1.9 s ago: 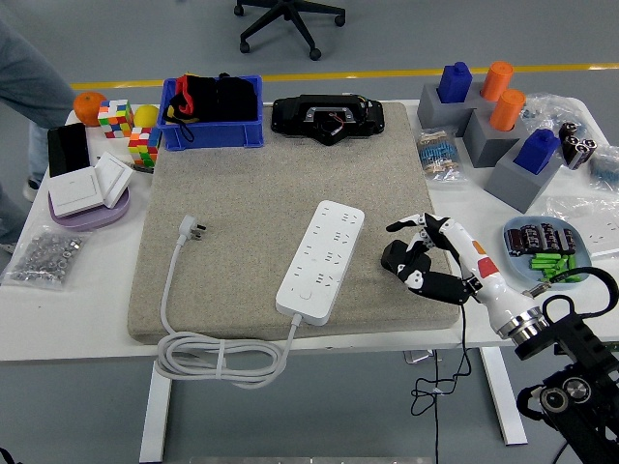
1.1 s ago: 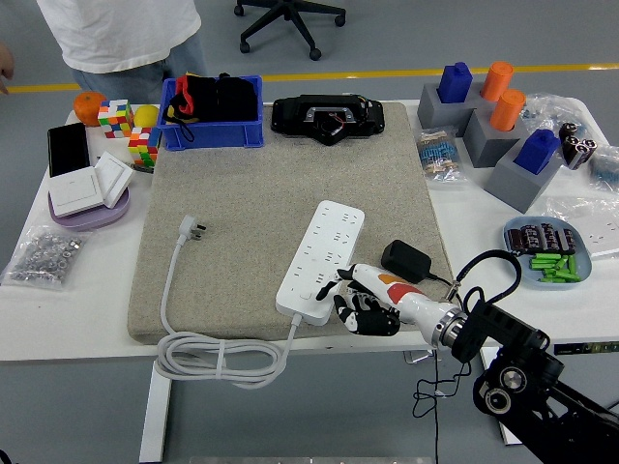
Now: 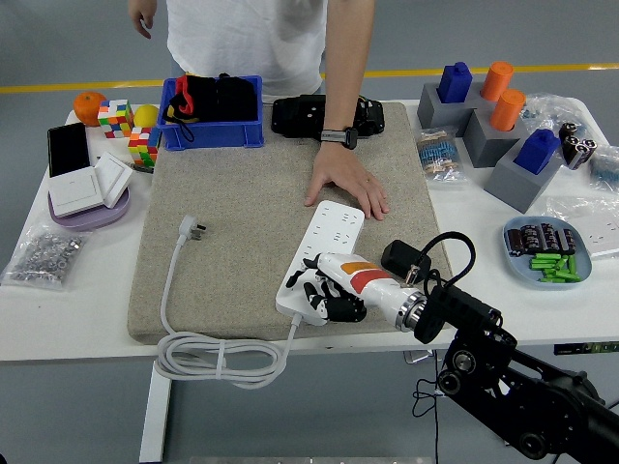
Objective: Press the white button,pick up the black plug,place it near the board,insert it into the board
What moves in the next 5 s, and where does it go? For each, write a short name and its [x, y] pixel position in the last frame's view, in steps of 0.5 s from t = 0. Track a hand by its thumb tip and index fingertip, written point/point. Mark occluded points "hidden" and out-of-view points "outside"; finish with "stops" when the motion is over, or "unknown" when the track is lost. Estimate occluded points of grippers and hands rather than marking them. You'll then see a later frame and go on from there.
right robot hand: [307, 283]/[287, 285] [315, 290]/[297, 293] [321, 288]/[302, 292] [322, 286]/[303, 290] [313, 267]/[292, 270] [339, 254]/[328, 229] [372, 262]/[384, 207] [381, 274]/[399, 216] [384, 281]/[395, 230] [390, 275]/[392, 235] [393, 265]/[393, 231]
human hand on the left: [150, 27]/[150, 38] [157, 48]/[157, 59] [156, 50]/[156, 61] [156, 52]/[156, 63] [158, 54]/[157, 64] [159, 55]/[158, 65] [158, 56]/[157, 66] [158, 58]/[157, 68] [155, 59]/[155, 68] [148, 82]/[147, 94] [226, 196]/[229, 220]
human hand on the right: [307, 204]/[368, 217] [305, 190]/[365, 214] [311, 204]/[368, 219] [314, 213]/[369, 222] [313, 213]/[368, 222] [313, 214]/[368, 221] [313, 214]/[369, 220] [313, 215]/[369, 220] [313, 215]/[369, 220] [332, 162]/[376, 174] [338, 104]/[365, 114]

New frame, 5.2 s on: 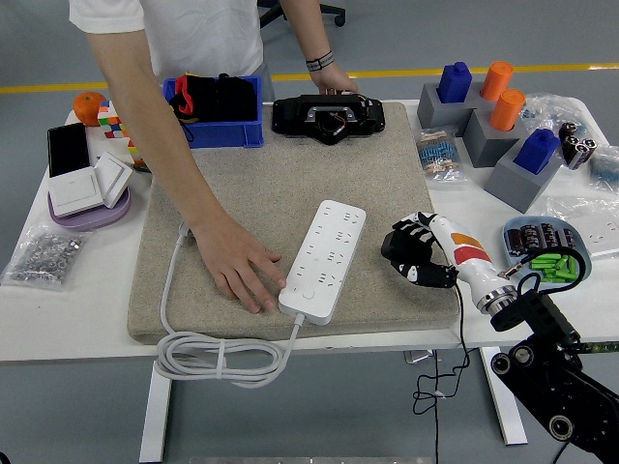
black plug adapter: [405, 250] [379, 235] [358, 237] stops
right robot hand: [393, 262]/[393, 227] [368, 248]/[368, 211] [346, 251]/[345, 213] [345, 247]/[343, 211] [345, 245]/[343, 210] [345, 246]/[343, 211] [345, 246]/[343, 211] [346, 246]/[344, 212] [345, 249]/[343, 209] [341, 248]/[348, 190] [348, 244]/[363, 185]
human hand on the left: [280, 257]/[285, 286] [285, 269]/[291, 295] stops

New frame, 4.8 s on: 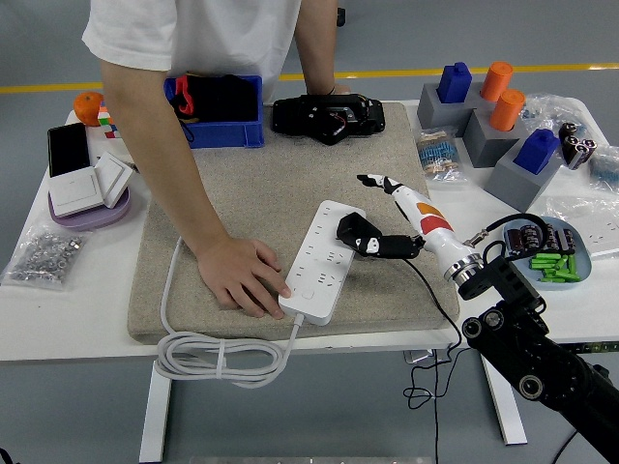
black plug adapter: [360, 234] [360, 234] [360, 234] [360, 235] [360, 236] [354, 235] [346, 233] [343, 232] [342, 233] [347, 233] [349, 233]
right robot hand: [341, 235]/[357, 177] [358, 257]/[373, 197] [344, 273]/[350, 217] [333, 274]/[347, 221] [331, 275]/[340, 219] [322, 276]/[331, 219] [313, 277]/[320, 222] [308, 277]/[312, 222] [307, 276]/[309, 221] [317, 252]/[321, 192] [359, 233]/[373, 171]
human hand on the left: [280, 268]/[289, 295] [283, 265]/[289, 295] [283, 266]/[289, 295] [283, 266]/[289, 295] [282, 267]/[289, 295] [281, 268]/[288, 296] [290, 258]/[286, 297] stops

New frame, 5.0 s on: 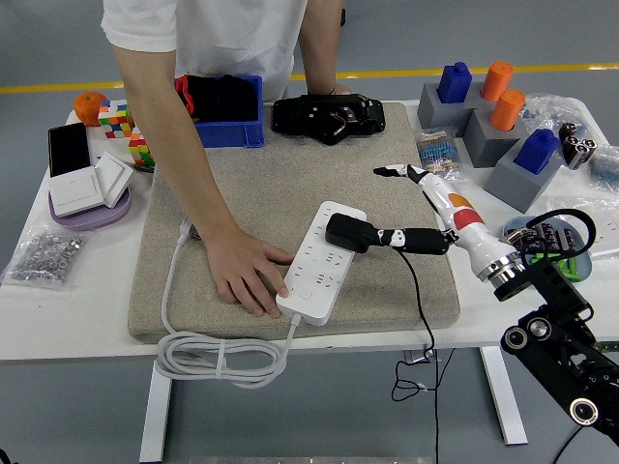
right robot hand: [359, 233]/[373, 171] [463, 227]/[489, 177] [503, 224]/[537, 183] [518, 224]/[553, 187] [519, 222]/[552, 187] [526, 224]/[559, 187] [542, 210]/[576, 176] [555, 207]/[588, 176] [558, 211]/[589, 183] [560, 209]/[590, 181] [550, 209]/[579, 181]
human hand on the left: [295, 259]/[287, 295] [171, 37]/[188, 82] [193, 19]/[189, 37] outside outside outside outside outside outside outside outside

